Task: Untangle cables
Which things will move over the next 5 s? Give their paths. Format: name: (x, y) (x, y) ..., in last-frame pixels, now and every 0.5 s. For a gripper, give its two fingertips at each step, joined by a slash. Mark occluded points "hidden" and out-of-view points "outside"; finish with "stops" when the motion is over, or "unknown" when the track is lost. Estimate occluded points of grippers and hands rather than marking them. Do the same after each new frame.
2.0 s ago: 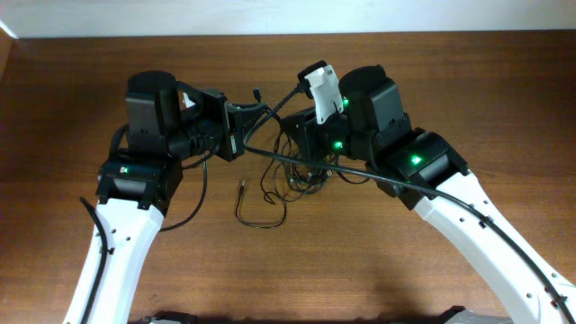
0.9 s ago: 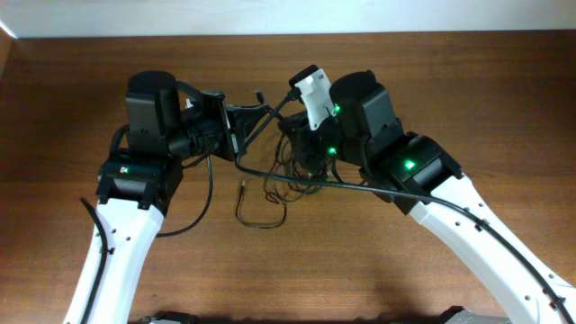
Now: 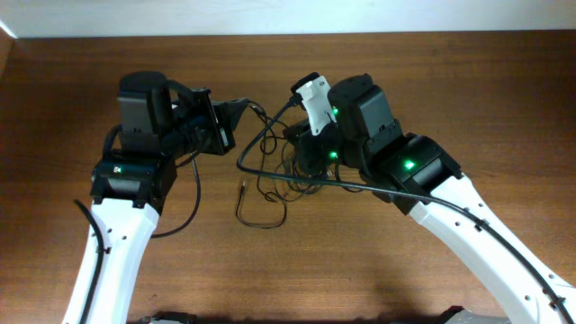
loose black cable: (268, 166) (266, 160) (268, 160) (280, 150) (298, 159) (294, 164) (292, 169) (293, 171) (301, 163) (341, 123) (423, 108)
robot's left gripper: (243, 102)/(243, 102) (233, 105)/(233, 105) (258, 85)/(258, 85) (278, 99)/(278, 99) (285, 128)/(285, 128) (285, 115)/(285, 115) (286, 117)/(286, 117) (297, 127)/(297, 127) (305, 132)/(305, 132) (308, 130)/(308, 130) (287, 115)/(287, 115)
robot's right gripper: (287, 132)/(287, 132) (284, 124)/(284, 124) (271, 126)/(315, 107) (324, 98)/(369, 104) (305, 103)/(344, 99) (306, 119)/(343, 100) (302, 131)/(337, 105) (302, 124)/(338, 100) (324, 96)/(373, 88) (383, 81)/(440, 87) (454, 77)/(510, 95)

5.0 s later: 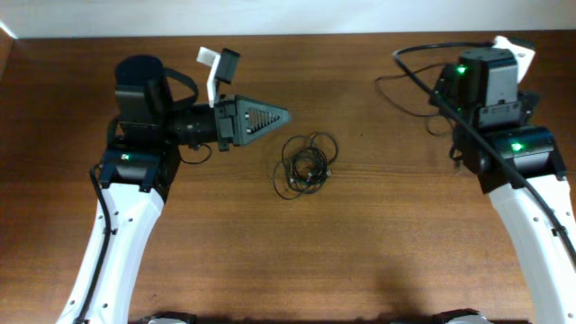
loose black cable: (423, 108) (437, 150) (436, 148) (436, 148) (436, 150) (423, 139) (388, 98) (420, 151) (381, 127) (380, 141) (379, 155)
robot's left gripper: (287, 115)/(287, 115) (282, 108)/(282, 108) (255, 125)/(262, 123) (240, 125)/(252, 122) (239, 125)/(252, 121) (240, 125)/(251, 122) (256, 119)/(269, 116) (311, 121)/(320, 113) (331, 120)/(344, 113) (342, 118)/(354, 106) (345, 117)/(357, 102)
robot's right gripper: (454, 77)/(510, 95) (428, 86)/(480, 101) (450, 126)/(492, 148) (433, 141)/(453, 149) (441, 151)/(445, 153) (414, 128)/(415, 128) (408, 94)/(408, 94) (416, 116)/(416, 116) (415, 120)/(415, 120) (415, 121)/(415, 121) (384, 135)/(384, 135)

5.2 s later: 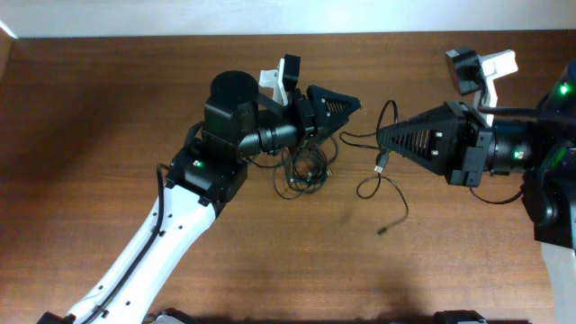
loose black cable: (378, 160) (377, 152) (376, 148) (373, 144) (344, 135) (362, 131) (387, 135) (364, 153) (358, 126) (254, 95) (183, 77)
robot's left gripper: (347, 117)/(357, 103) (349, 126)/(359, 112) (345, 126)/(354, 110) (352, 119)/(353, 117) (341, 104)/(341, 104) (364, 101)/(364, 101) (378, 112)/(378, 112) (376, 114)/(376, 114) (355, 87)/(355, 87) (224, 22)/(224, 22) (153, 17)/(153, 17)
robot's right gripper: (379, 135)/(379, 135) (381, 122)/(381, 122) (382, 116)/(382, 116) (382, 119)/(382, 119) (384, 119)/(396, 116) (391, 112)/(407, 112) (411, 123)/(433, 130) (475, 128)/(506, 140) (448, 126)/(496, 144) (471, 131)/(519, 157) (470, 131)/(519, 158)

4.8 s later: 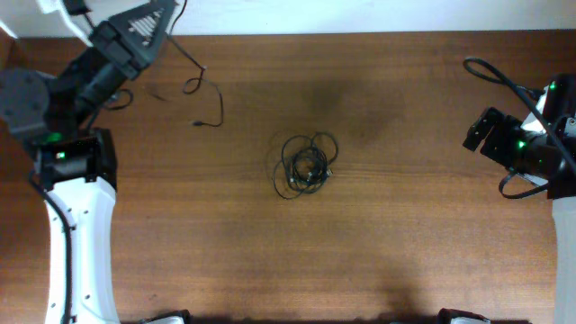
loose black cable: (191, 76) (171, 78) (146, 65) (176, 76) (149, 96) (150, 96) (151, 95) (144, 100) (142, 100) (141, 94) (132, 86)
robot's left gripper: (169, 4)/(169, 4) (145, 22)/(145, 22) outside (141, 22)/(142, 22) (26, 92)/(62, 69) (122, 107)/(153, 83) (113, 130)/(134, 99) (82, 121)/(107, 94) (71, 140)/(92, 120) (78, 131)/(82, 127) (34, 62)/(34, 62)
robot's right gripper: (471, 131)/(519, 158) (466, 131)/(513, 157) (453, 130)/(497, 155) (452, 130)/(496, 155) (449, 132)/(493, 157) (446, 131)/(488, 156) stops

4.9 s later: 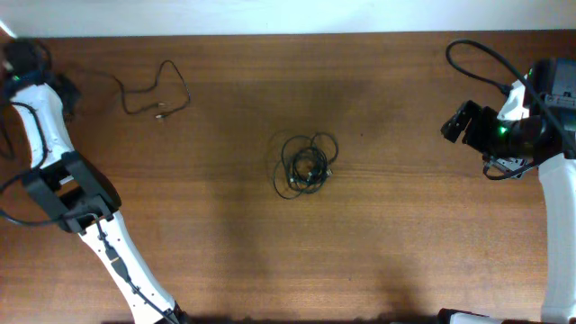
loose black cable: (140, 88) (102, 78) (97, 79) (96, 88) (94, 91) (93, 92) (93, 92) (98, 76) (97, 68) (92, 73) (92, 73)
robot's left gripper: (61, 99)/(61, 99) (4, 73)/(40, 47) (44, 94)/(74, 71) (39, 103)/(66, 80) (67, 141)/(85, 121) (47, 151)/(59, 134) (53, 146)/(62, 133) (58, 120)/(58, 120) (30, 73)/(56, 44) (52, 103)/(80, 75) (120, 81)/(155, 54)
robot's right gripper: (444, 129)/(486, 154) (444, 130)/(485, 155) (442, 133)/(484, 159) (442, 134)/(484, 159) (442, 134)/(484, 160) (442, 133)/(484, 159) (442, 134)/(483, 160) (442, 136)/(483, 162) (441, 139)/(483, 165) stops

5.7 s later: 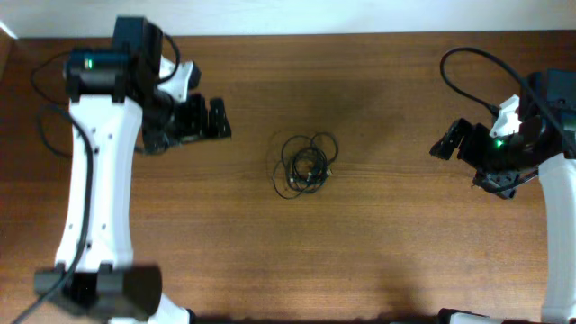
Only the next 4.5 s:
coiled black cable bundle: (306, 167) (306, 167) (306, 167) (306, 167) (308, 163) (320, 150) (332, 145) (322, 158) (328, 130) (341, 144)
robot's left gripper: (185, 141)/(231, 132) (241, 181)/(278, 180) (257, 177)/(283, 175) (260, 181)/(277, 182) (279, 185)/(279, 185) (310, 117)/(310, 117) (330, 106)/(330, 106) (329, 109)/(329, 109) (340, 88)/(340, 88) (355, 97)/(355, 97)
robot's right gripper: (433, 151)/(472, 179) (402, 153)/(443, 173) (373, 155)/(417, 167) (368, 157)/(410, 170) (368, 160)/(410, 173) (357, 156)/(395, 169) (353, 149)/(390, 162) (350, 149)/(386, 162) (335, 144)/(361, 152) (369, 138)/(411, 152)

